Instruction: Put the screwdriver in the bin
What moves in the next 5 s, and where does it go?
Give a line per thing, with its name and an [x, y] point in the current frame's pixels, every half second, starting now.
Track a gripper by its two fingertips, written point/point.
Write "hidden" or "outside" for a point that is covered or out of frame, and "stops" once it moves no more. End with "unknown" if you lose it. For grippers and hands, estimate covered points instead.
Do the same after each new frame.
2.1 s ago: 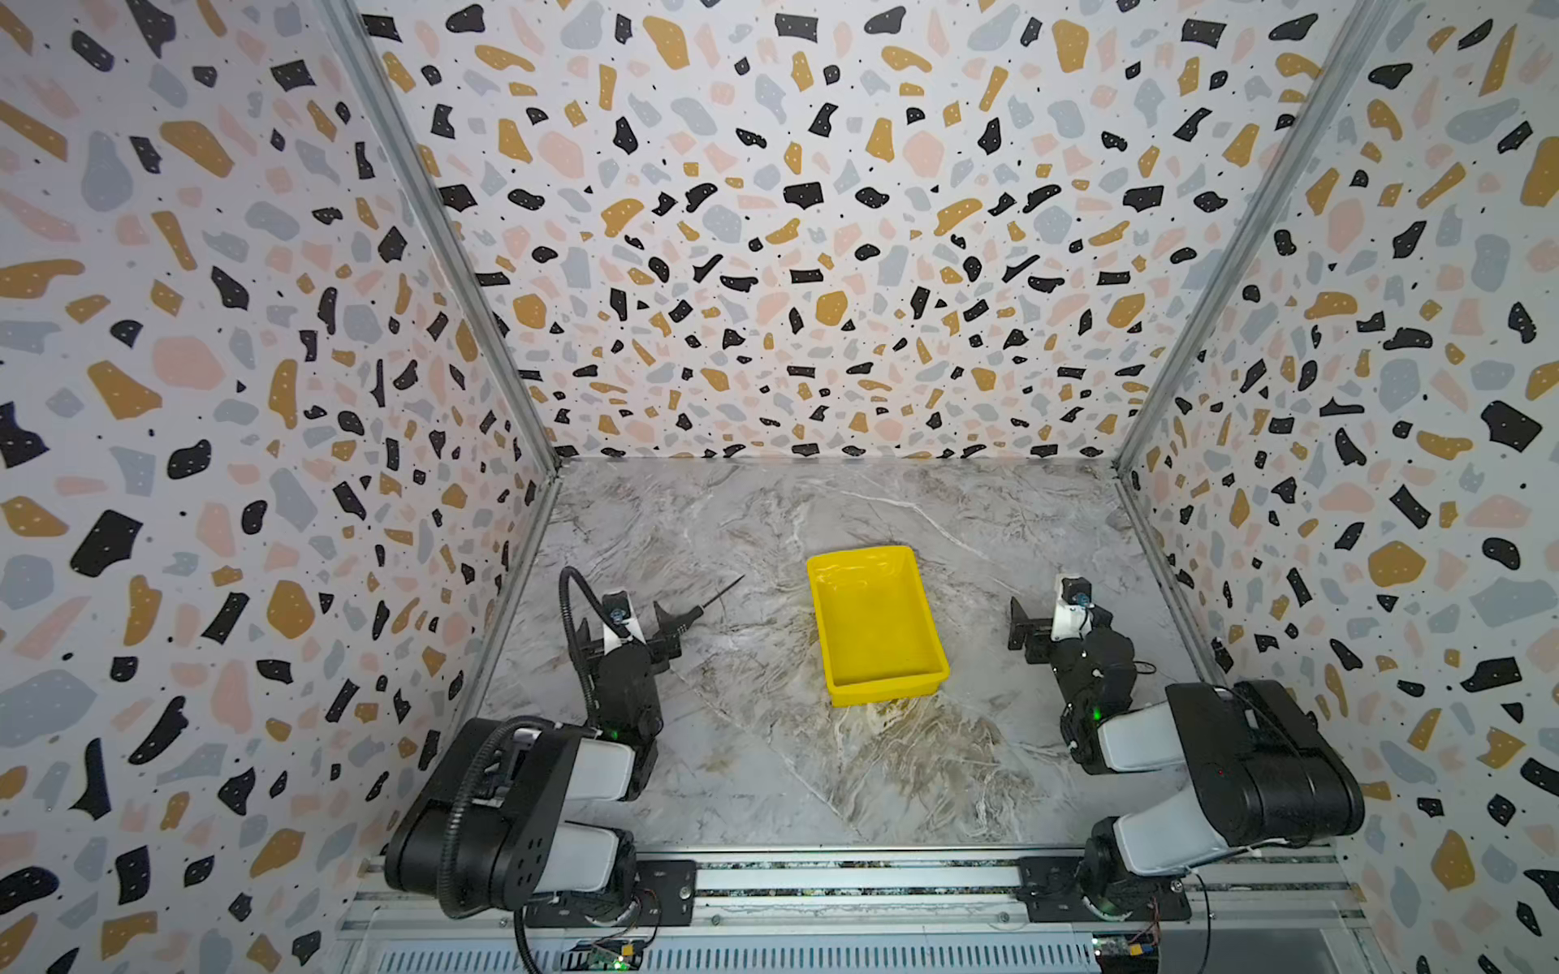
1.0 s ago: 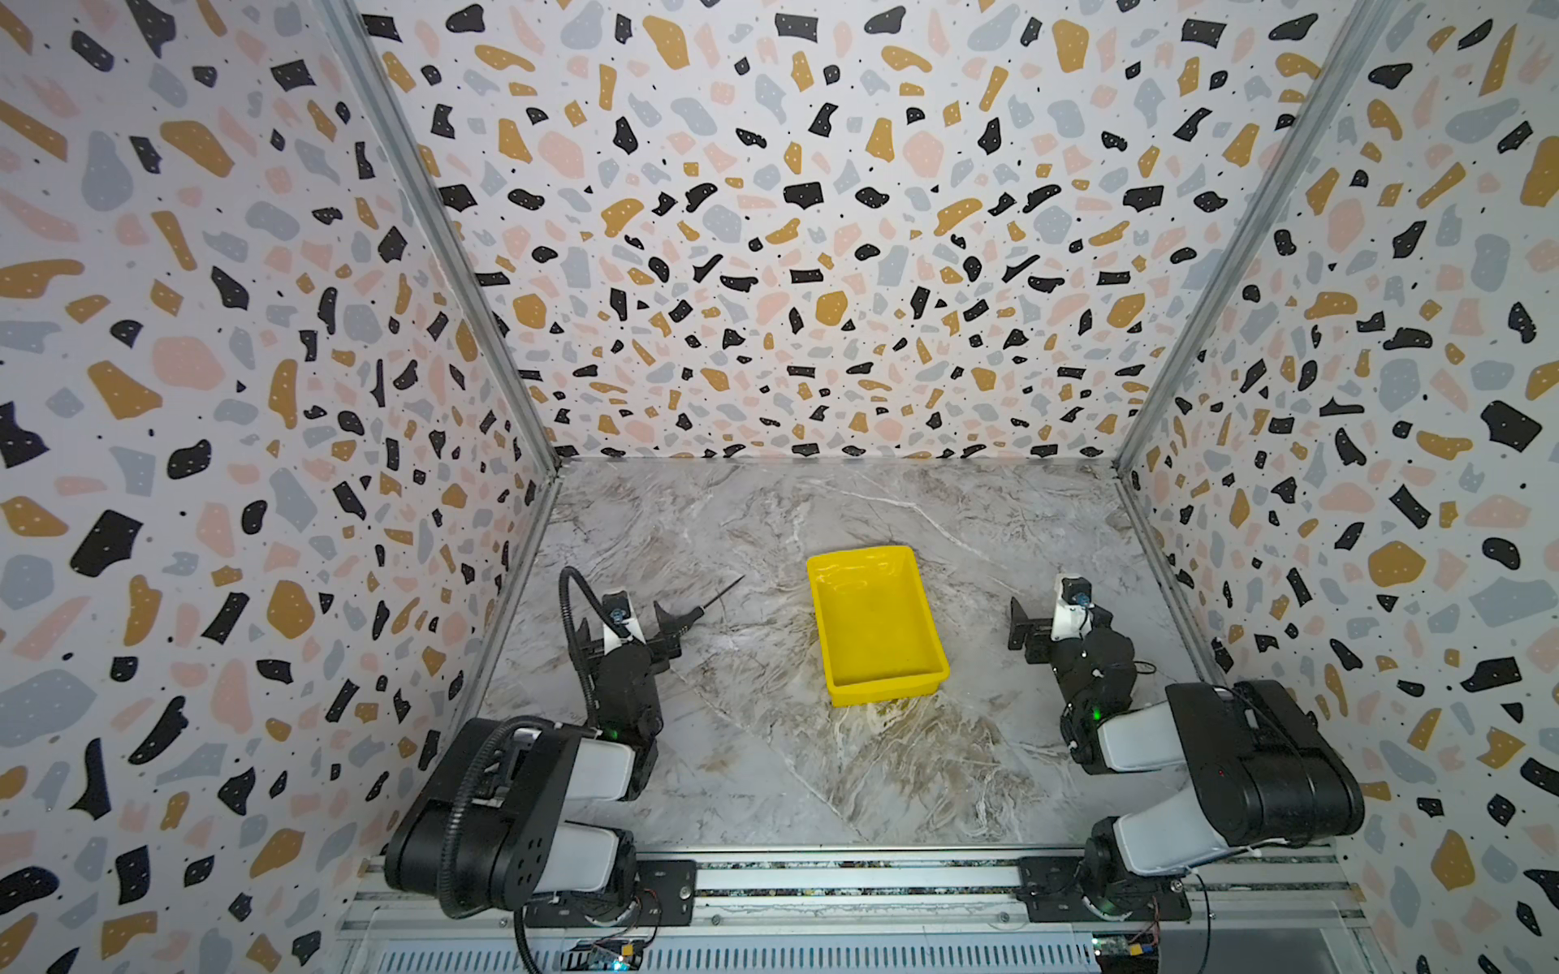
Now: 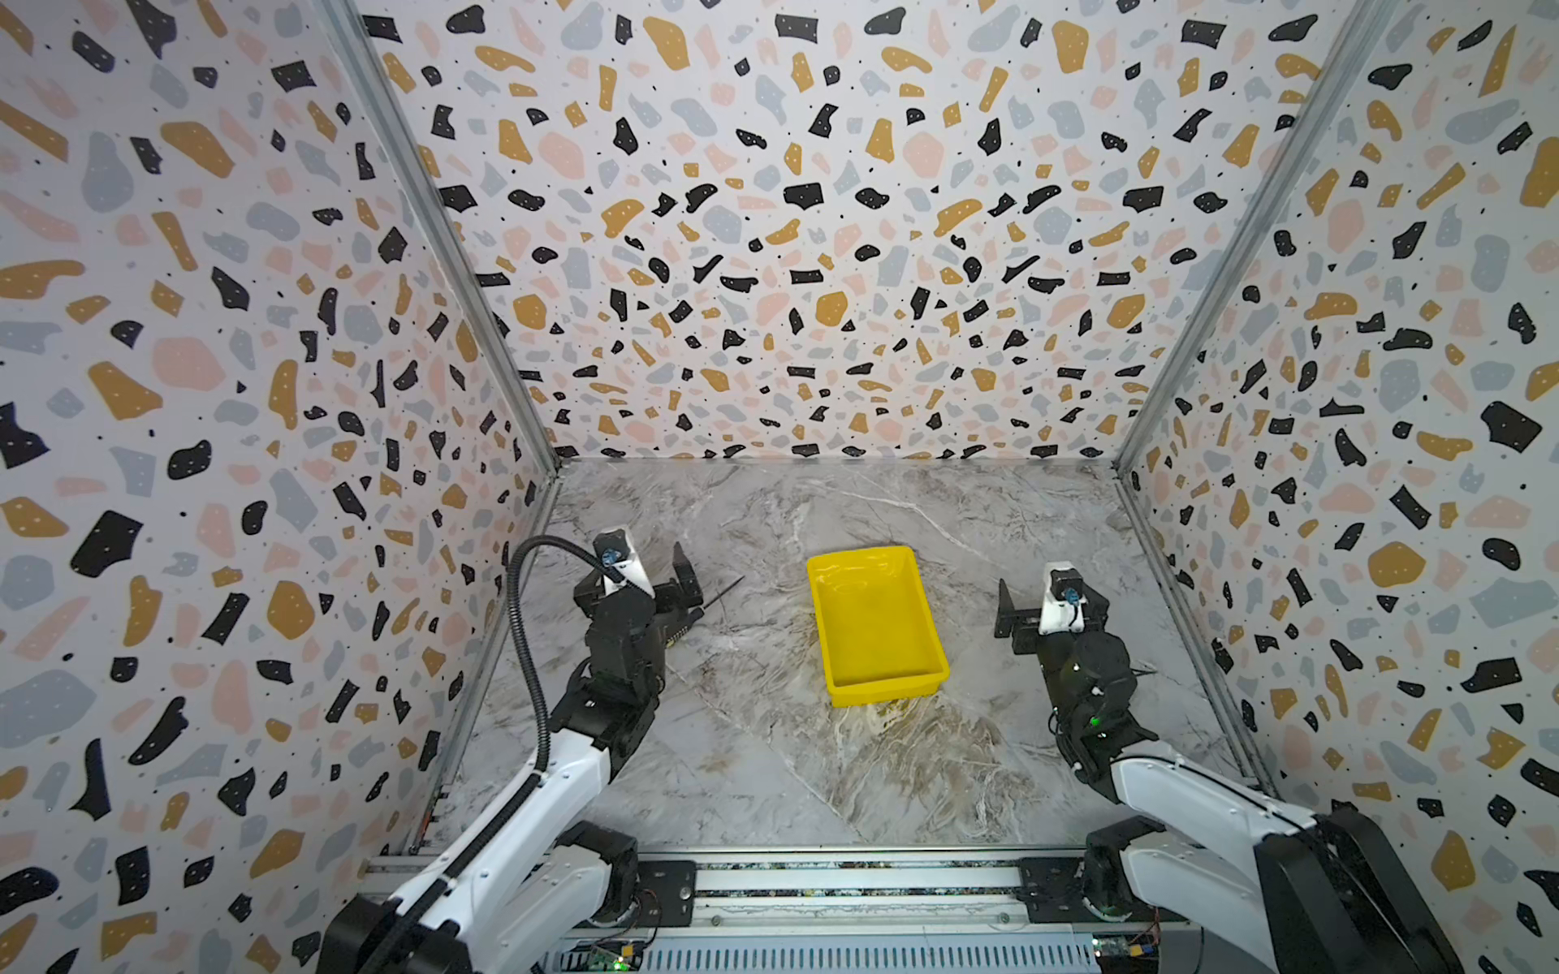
black-handled screwdriver: [699, 609] [699, 609] hidden hidden [699, 609] [699, 609] [699, 609] [700, 607] [704, 601] [727, 585] [785, 576]
left gripper: [597, 555]/[675, 541] [597, 580]/[670, 553] [658, 565]/[717, 562] [686, 572]/[734, 589] [662, 611]/[706, 618] [668, 621]/[706, 631] [676, 622]/[707, 636] [678, 623]/[702, 636] [684, 619]/[702, 627] [715, 605]/[735, 604] [781, 600]/[795, 589]
right gripper: [1001, 577]/[1079, 575] [1033, 584]/[1108, 597] [1031, 631]/[1103, 643] [1021, 646]/[1092, 656] stops

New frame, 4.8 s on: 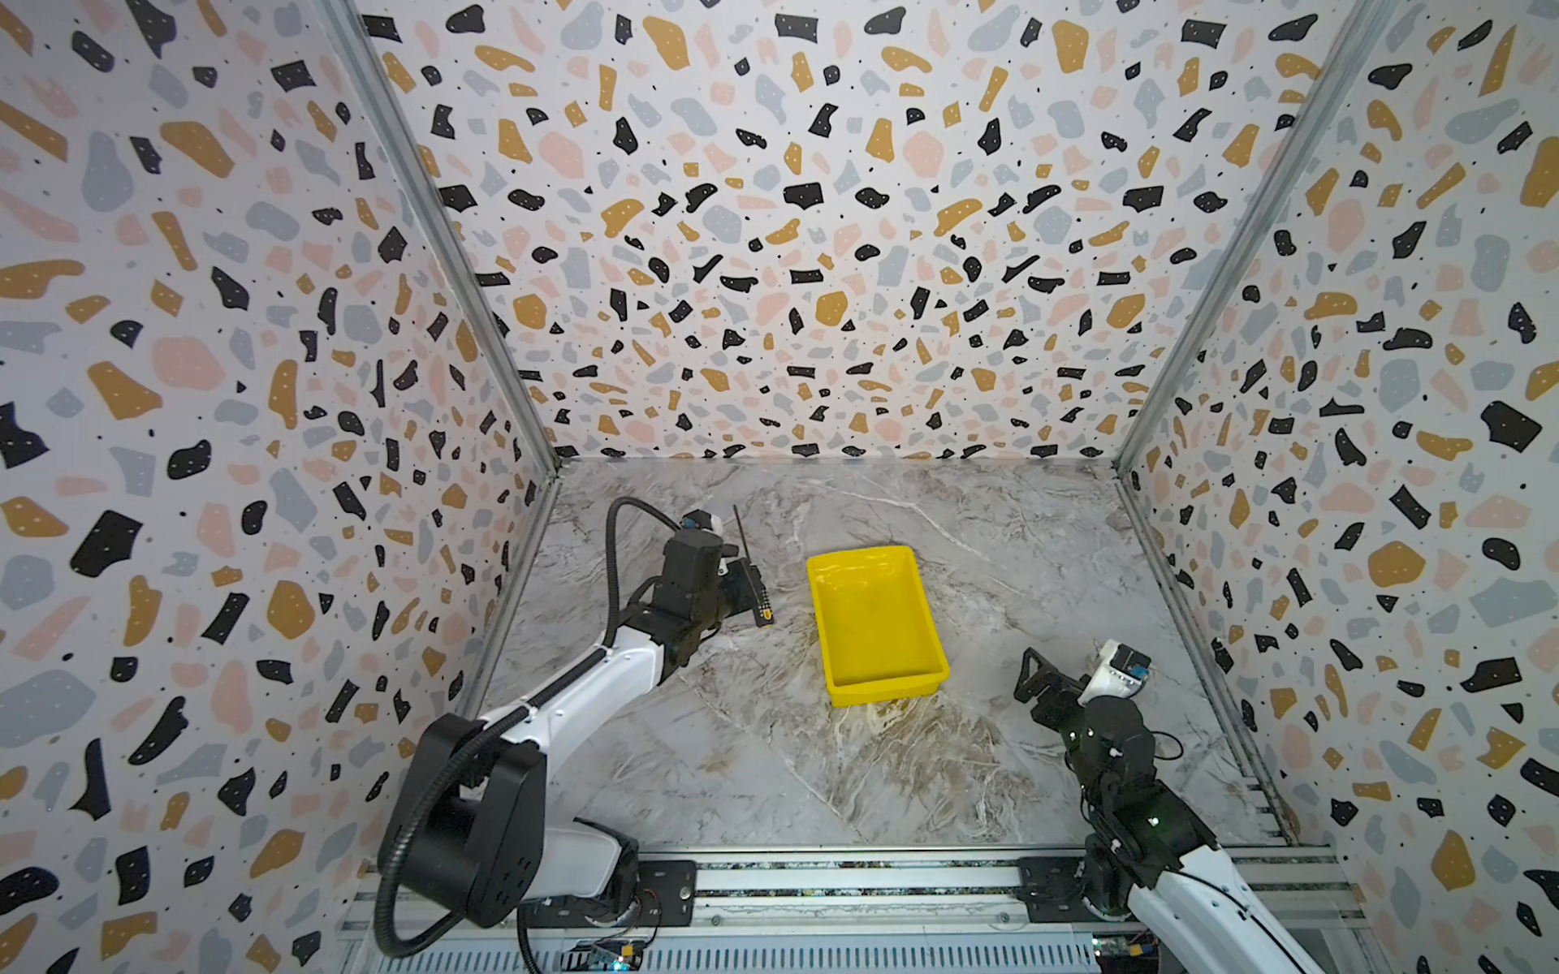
black-handled screwdriver: [753, 572] [850, 584] [859, 610] [868, 629] stops
left gripper: [748, 594]/[763, 584] [848, 611]/[860, 599] [853, 632]/[868, 617] [855, 639]/[869, 612] [802, 573]/[840, 562] [677, 624]/[743, 612] [638, 661]/[713, 647] [638, 669]/[715, 656] [634, 663]/[710, 649] [614, 653]/[687, 638] [569, 647]/[634, 630]
right gripper: [1028, 648]/[1096, 660] [1028, 650]/[1096, 662] [1028, 649]/[1096, 662] [1028, 646]/[1098, 660] [1030, 643]/[1100, 660] [1023, 648]/[1094, 660] [1030, 613]/[1099, 626] [1039, 593]/[1106, 607] [1052, 594]/[1119, 609] [1051, 592]/[1121, 606] [1017, 594]/[1092, 598]

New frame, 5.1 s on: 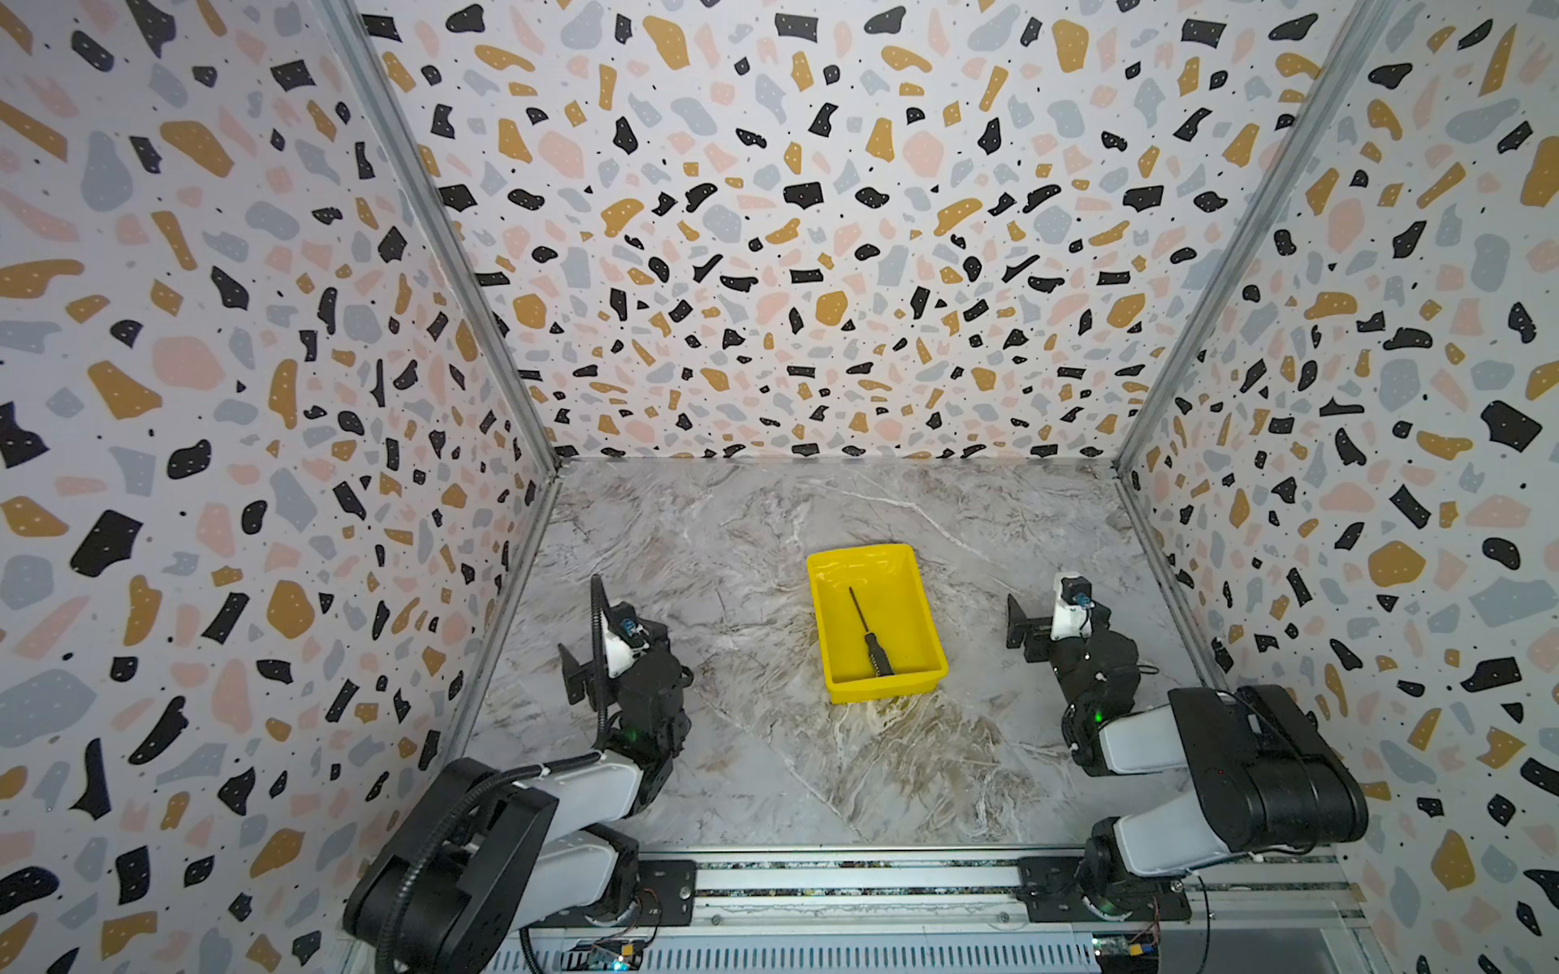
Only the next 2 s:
left gripper: [560, 645]/[624, 628] [570, 625]/[636, 616] [565, 611]/[634, 602] stops

